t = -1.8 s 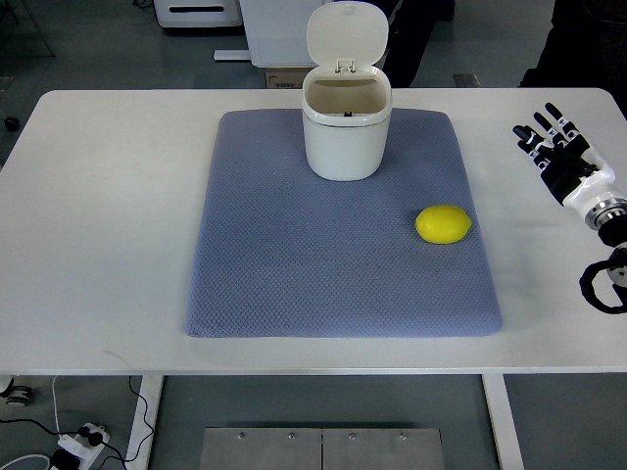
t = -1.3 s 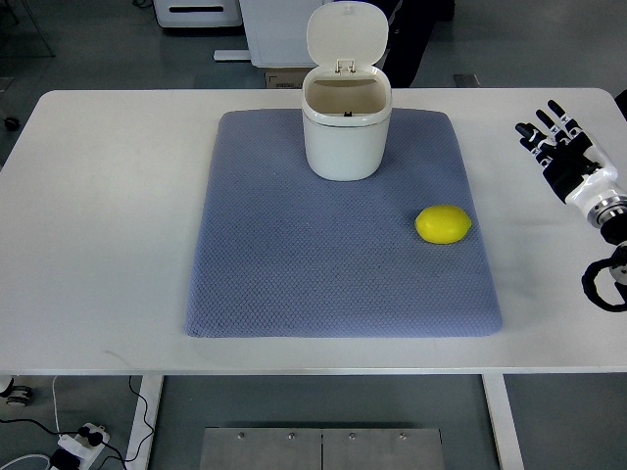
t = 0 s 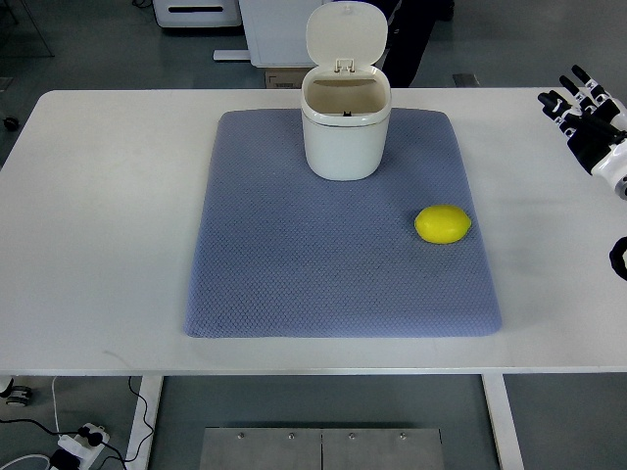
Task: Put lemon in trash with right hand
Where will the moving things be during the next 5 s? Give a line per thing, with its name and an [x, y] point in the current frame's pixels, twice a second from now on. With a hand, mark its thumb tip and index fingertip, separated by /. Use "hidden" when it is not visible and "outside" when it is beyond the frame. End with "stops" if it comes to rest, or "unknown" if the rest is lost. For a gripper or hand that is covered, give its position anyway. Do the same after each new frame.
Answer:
black and white robot hand: [541, 96]/[574, 68] [558, 103]/[590, 61] [580, 65]/[612, 9] [584, 74]/[606, 2] [554, 98]/[553, 22] [523, 121]/[498, 43] [496, 153]/[456, 74] [471, 195]/[431, 121] [458, 229]/[419, 158] [455, 245]/[419, 181] [443, 244]/[411, 199]

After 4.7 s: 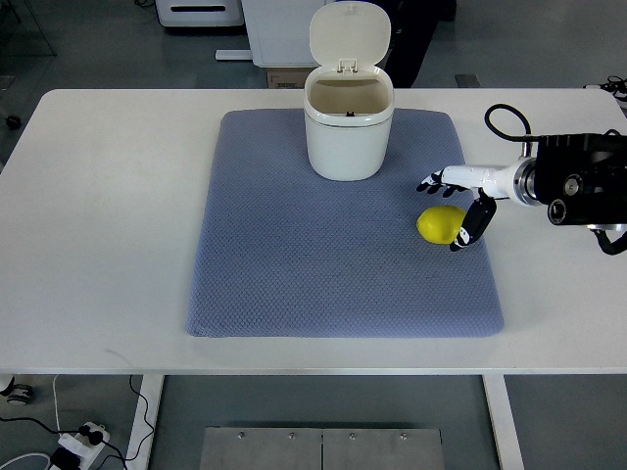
yellow lemon: [443, 224] [443, 224] [443, 224] [445, 216] [450, 177] [449, 96] [412, 62] [374, 61] [357, 60] [342, 62] [338, 76]
black and white robot hand: [453, 249]/[418, 189] [441, 243]/[411, 202] [440, 244]/[413, 211] [442, 238]/[418, 208] [445, 199]/[424, 170] [442, 121]/[421, 91] [403, 88]/[385, 53] [365, 85]/[349, 50] [346, 82]/[335, 46] [330, 83]/[321, 47] [327, 97]/[318, 62]

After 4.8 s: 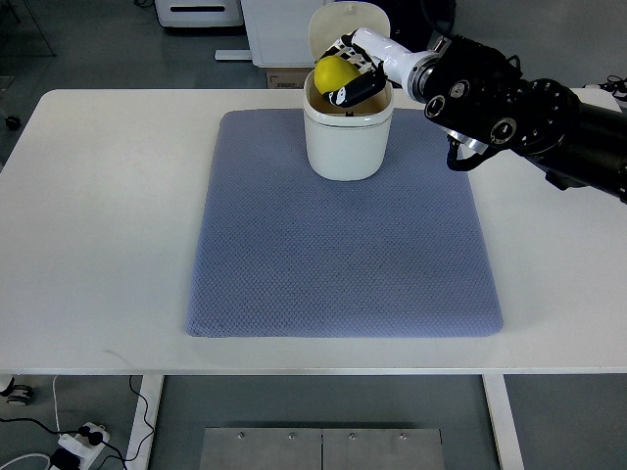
black and white robot hand: [326, 97]/[317, 62] [327, 97]/[319, 62] [333, 112]/[330, 44] [367, 87]/[357, 54] [415, 71]/[416, 37] [469, 67]/[497, 2] [494, 63]/[537, 1] [490, 76]/[529, 38] [488, 88]/[520, 68] [488, 101]/[516, 85] [484, 116]/[514, 98]

